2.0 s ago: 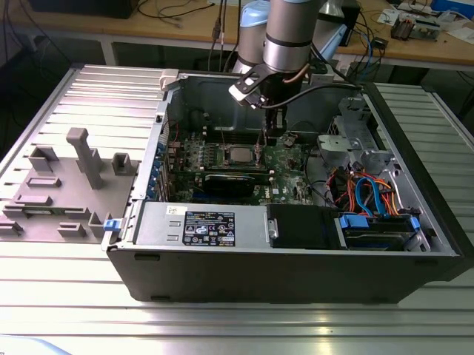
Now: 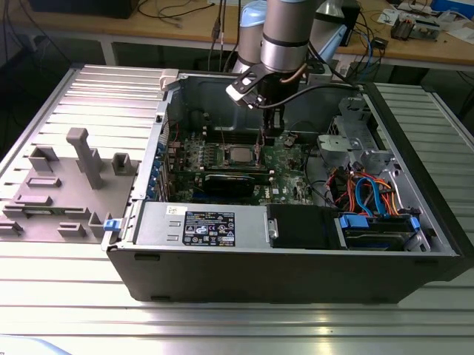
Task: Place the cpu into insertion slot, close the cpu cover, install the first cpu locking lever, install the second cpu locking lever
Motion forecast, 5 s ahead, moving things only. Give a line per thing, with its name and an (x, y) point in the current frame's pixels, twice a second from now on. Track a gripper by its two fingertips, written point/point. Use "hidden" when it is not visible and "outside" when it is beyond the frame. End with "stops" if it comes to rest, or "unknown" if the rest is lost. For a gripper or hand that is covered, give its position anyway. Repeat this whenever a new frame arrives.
metal CPU socket cover: (258, 146) (254, 148) (250, 150) (246, 152) (242, 154) stops

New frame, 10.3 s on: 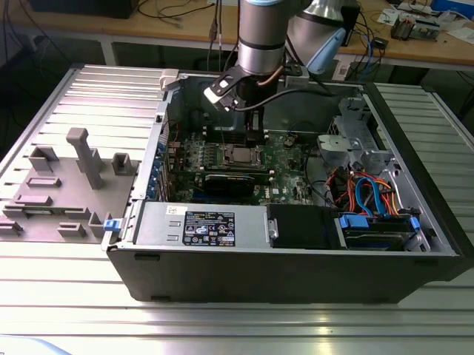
gripper: (249, 146)/(249, 146) (243, 149)/(243, 149) (236, 151)/(236, 150) (232, 152)/(232, 152) (230, 154)/(230, 154) (230, 155)/(230, 155) (230, 156)/(230, 156) (230, 155)/(230, 155) (231, 153)/(231, 153) (236, 154)/(236, 153) (236, 154)/(236, 153)

